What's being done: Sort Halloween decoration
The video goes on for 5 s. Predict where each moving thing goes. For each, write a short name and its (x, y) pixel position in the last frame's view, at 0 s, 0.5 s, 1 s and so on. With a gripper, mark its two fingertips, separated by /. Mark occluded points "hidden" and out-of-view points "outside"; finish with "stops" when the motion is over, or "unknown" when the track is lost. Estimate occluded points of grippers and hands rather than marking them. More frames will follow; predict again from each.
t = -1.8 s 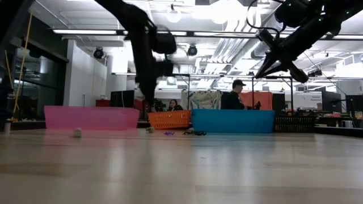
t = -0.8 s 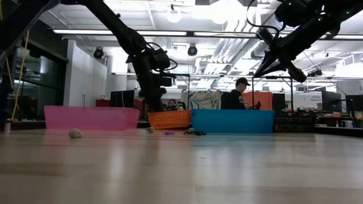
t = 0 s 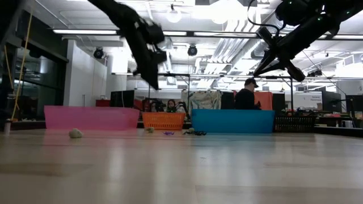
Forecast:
small toy skull: (75, 134) (75, 134) (75, 134) (75, 134) (75, 134) (75, 134) (75, 134) (76, 134) (90, 109) (112, 67) (102, 60)
robot's left gripper: (157, 86)/(157, 86) (122, 48)/(122, 47) (70, 61)/(64, 51) (70, 107)/(69, 108) (83, 121)/(91, 120) (78, 127)/(86, 126) (71, 140)/(78, 142) (77, 140)/(77, 140) (79, 137)/(80, 137) (114, 70)/(114, 70) (101, 64)/(102, 64)
robot's right gripper: (253, 76)/(253, 76) (248, 69)/(248, 69) (249, 70)/(249, 70) (253, 75)/(253, 75) (254, 76)/(254, 76) stops

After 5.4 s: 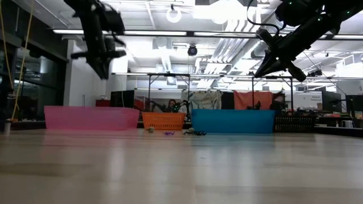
robot's left gripper: (103, 79)/(104, 79) (96, 114)/(98, 114) (102, 119)/(103, 119) (98, 119)/(104, 119) (124, 86)/(131, 83) (149, 15)/(148, 4) (151, 30)/(151, 22) (151, 34)/(151, 26) (148, 42)/(149, 33) stops
robot's right gripper: (255, 78)/(255, 78) (256, 78)/(256, 78) (256, 78)/(256, 78) (256, 78)/(256, 78) (255, 77)/(255, 77) (233, 28)/(233, 28) (233, 22)/(233, 22) outside outside outside outside

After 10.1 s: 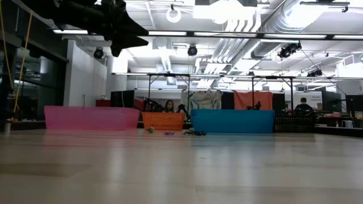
small toy skull: hidden hidden hidden hidden hidden hidden (244, 64) (193, 18) (190, 15) (186, 33) (141, 61)
robot's left gripper: (148, 44)/(149, 36) (147, 47)/(148, 39) (146, 48)/(148, 40) (146, 48)/(148, 40) (146, 48)/(148, 40) (152, 22)/(153, 13) (154, 6)/outside (154, 2)/outside (154, 5)/outside outside outside
robot's right gripper: outside outside outside outside outside (336, 101)/(333, 100) (223, 71)/(223, 73) (188, 11)/(188, 13) (187, 10)/(188, 12) (182, 37)/(182, 38) (136, 63)/(137, 64)

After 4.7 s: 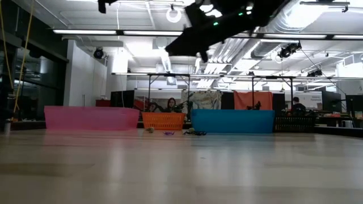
small toy skull: (168, 51) (123, 67) (121, 92) hidden hidden hidden hidden hidden hidden hidden hidden
robot's left gripper: outside outside outside outside outside outside (115, 17)/(113, 2) outside outside outside outside
robot's right gripper: (165, 53)/(166, 54) (121, 68)/(123, 70) (116, 95)/(118, 96) (114, 96)/(123, 101) (151, 80)/(157, 83) (207, 63)/(212, 73) (224, 34)/(227, 48) (226, 43)/(230, 56) (227, 45)/(231, 58) (227, 47)/(232, 59) (228, 49)/(233, 60)

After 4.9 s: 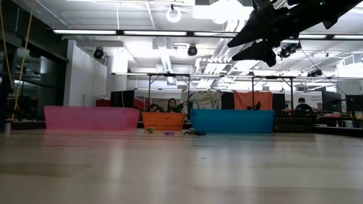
robot's left gripper: outside outside outside outside outside (112, 44)/(112, 44) (144, 38)/(144, 38) (145, 38)/(145, 38) (145, 39)/(145, 39) stops
robot's right gripper: (228, 48)/(232, 60) (229, 51)/(233, 62) (229, 52)/(234, 63) (229, 52)/(234, 63) (230, 52)/(234, 63) (223, 35)/(227, 48) (224, 39)/(229, 52) (279, 76)/(290, 78) (304, 117)/(322, 116) (305, 126)/(323, 126) (301, 134)/(317, 133)

